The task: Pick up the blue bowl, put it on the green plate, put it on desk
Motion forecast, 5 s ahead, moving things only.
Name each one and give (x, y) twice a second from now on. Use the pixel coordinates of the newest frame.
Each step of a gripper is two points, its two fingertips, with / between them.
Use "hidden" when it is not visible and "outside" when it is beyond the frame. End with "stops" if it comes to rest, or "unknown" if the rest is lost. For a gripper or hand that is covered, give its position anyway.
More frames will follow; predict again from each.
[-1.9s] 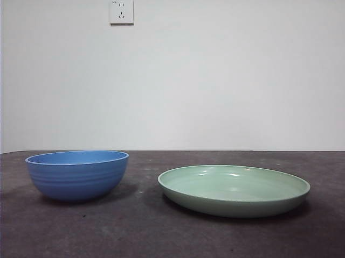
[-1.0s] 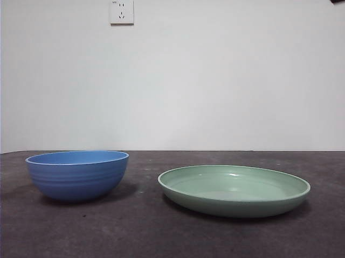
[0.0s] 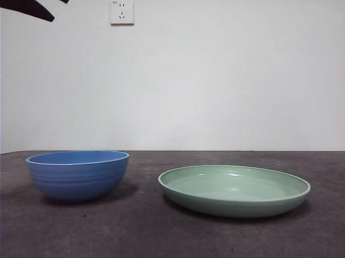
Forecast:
blue bowl: (77, 175) (77, 175) (77, 175) (77, 175) (77, 175) (77, 175) (73, 174) (82, 152) (115, 117) (170, 106) (217, 138)
left gripper: (53, 19)/(67, 2) (43, 32)/(76, 0) (34, 43)/(75, 0) (15, 93)/(66, 55) (13, 150)/(68, 119) (17, 173)/(61, 152) (22, 177)/(44, 168) (39, 154)/(47, 151) (75, 122)/(81, 118) (131, 110)/(137, 107) (176, 139)/(182, 137)
right gripper: outside (299, 0)/(320, 18) (299, 0)/(320, 18) (300, 0)/(321, 20) (302, 0)/(322, 23) (303, 0)/(323, 23) (303, 0)/(323, 24) (310, 0)/(331, 23) (318, 0)/(341, 23) outside outside

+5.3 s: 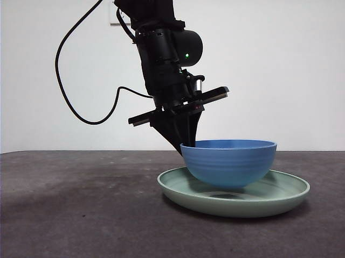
blue bowl: (229, 164) (228, 170) (225, 174) stops
left gripper: (185, 160)/(191, 158) (182, 161)/(190, 159) (167, 140)/(220, 129) (134, 63)/(186, 49) (77, 23)/(128, 2) (42, 47)/(81, 3) (42, 54)/(67, 0) (44, 48)/(66, 0) (43, 36)/(64, 0) (41, 30)/(62, 0) (40, 30)/(61, 0)
right gripper: outside outside outside outside outside (334, 19)/(344, 48) (322, 53)/(344, 83) (302, 102)/(342, 133) (283, 147)/(330, 174) (280, 164)/(314, 182) (277, 168)/(299, 177)

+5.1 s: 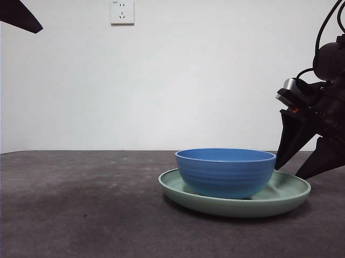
blue bowl: (225, 174) (225, 173) (202, 143) (151, 153) (133, 173) (134, 175) stops
green plate: (234, 191) (233, 191) (208, 161) (156, 171) (138, 190) stops
left gripper: (40, 30)/(61, 0) (32, 36)/(54, 0) (28, 38)/(51, 0) (27, 38)/(50, 0) (27, 38)/(50, 0) (27, 38)/(50, 0) (29, 37)/(52, 0) (31, 36)/(54, 0) (33, 25)/(54, 0) (40, 7)/(57, 0) (36, 12)/(55, 0)
right gripper: (277, 168)/(298, 176) (284, 188)/(291, 187) (259, 161)/(266, 163) (216, 167)/(223, 168) (191, 178)/(210, 188) (197, 136)/(234, 157) outside outside outside outside outside

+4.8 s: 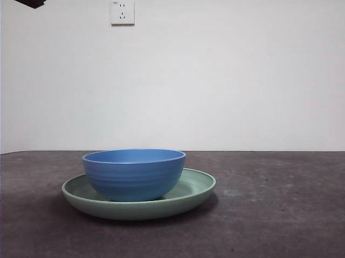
left gripper: (40, 6)/(58, 0) (32, 20)/(50, 0) outside outside outside outside outside outside outside outside outside

